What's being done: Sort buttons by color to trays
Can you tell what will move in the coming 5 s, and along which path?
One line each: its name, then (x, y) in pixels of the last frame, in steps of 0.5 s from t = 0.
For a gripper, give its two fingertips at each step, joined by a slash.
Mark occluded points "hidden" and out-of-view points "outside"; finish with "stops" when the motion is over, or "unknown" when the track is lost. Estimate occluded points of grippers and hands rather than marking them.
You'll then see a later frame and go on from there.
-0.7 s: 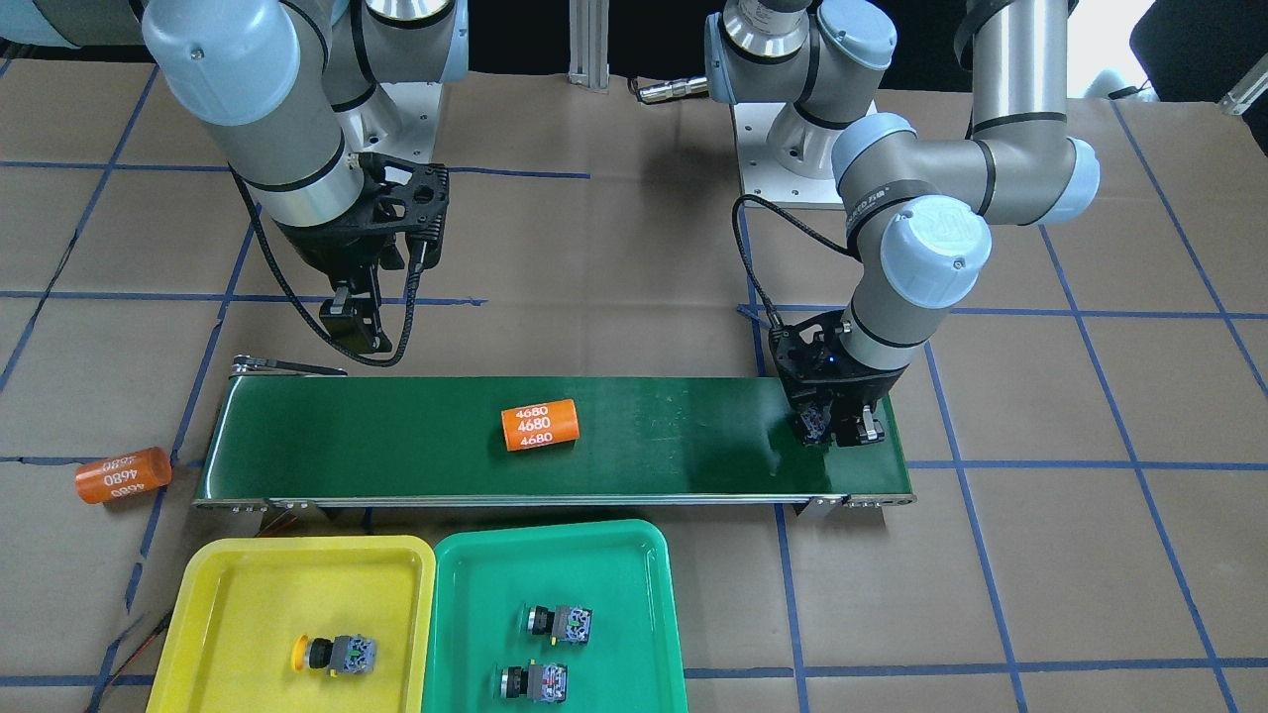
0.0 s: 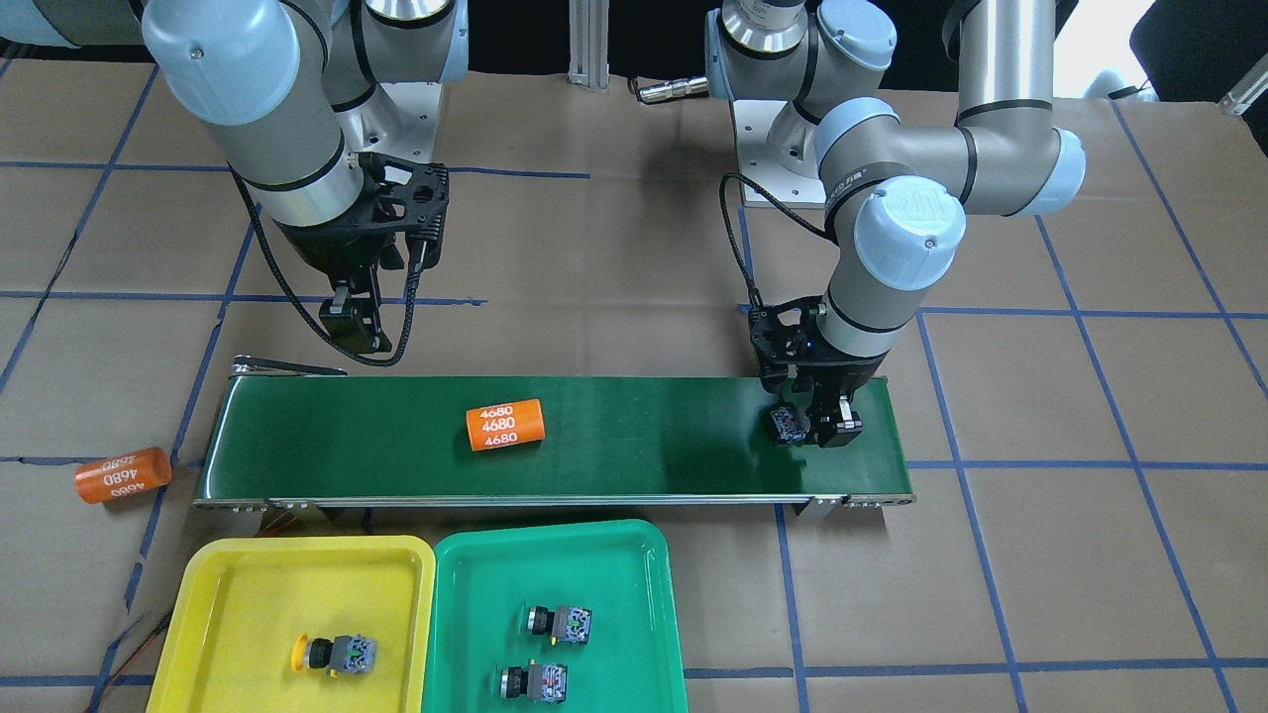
yellow-capped push button: (796, 422) (754, 422) (712, 422) (658, 422) (615, 422) (569, 420) (529, 420) (488, 421) (444, 425) (384, 430) (311, 522)
orange cylinder marked 4680: (505, 426) (457, 425) (409, 424) (351, 424) (302, 424) (257, 424) (201, 438) (162, 442) (161, 423) (167, 408) hidden
robot's left gripper: (819, 434)/(803, 377) (859, 388)/(817, 317) (892, 326)/(808, 284) (911, 269)/(819, 270) (911, 270)/(823, 278) stops
robot's right gripper: (396, 271)/(383, 346) (395, 270)/(382, 346) (397, 271)/(384, 346) (406, 288)/(392, 363) (447, 321)/(434, 394) (523, 354)/(518, 424) (528, 375)/(534, 443) (482, 386)/(487, 452) (438, 408)/(439, 452) (383, 419)/(382, 450) (303, 483)/(296, 518)

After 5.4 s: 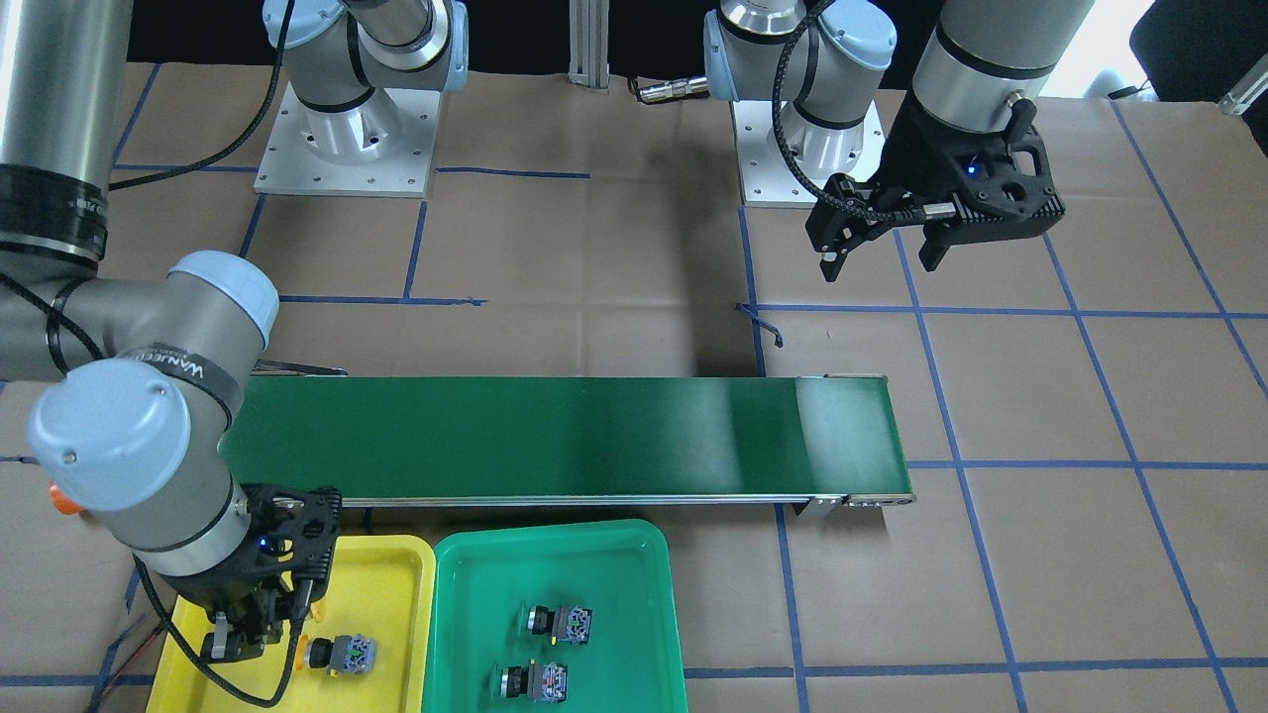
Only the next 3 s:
yellow-capped push button: (258, 624) (286, 622) (314, 619) (333, 618) stops
robot's right gripper: (277, 583)/(268, 623) (317, 602)/(308, 645) (320, 575)/(292, 665) (298, 498)/(220, 581) (276, 379)/(158, 415) (300, 244)/(189, 245) (341, 249)/(241, 245)

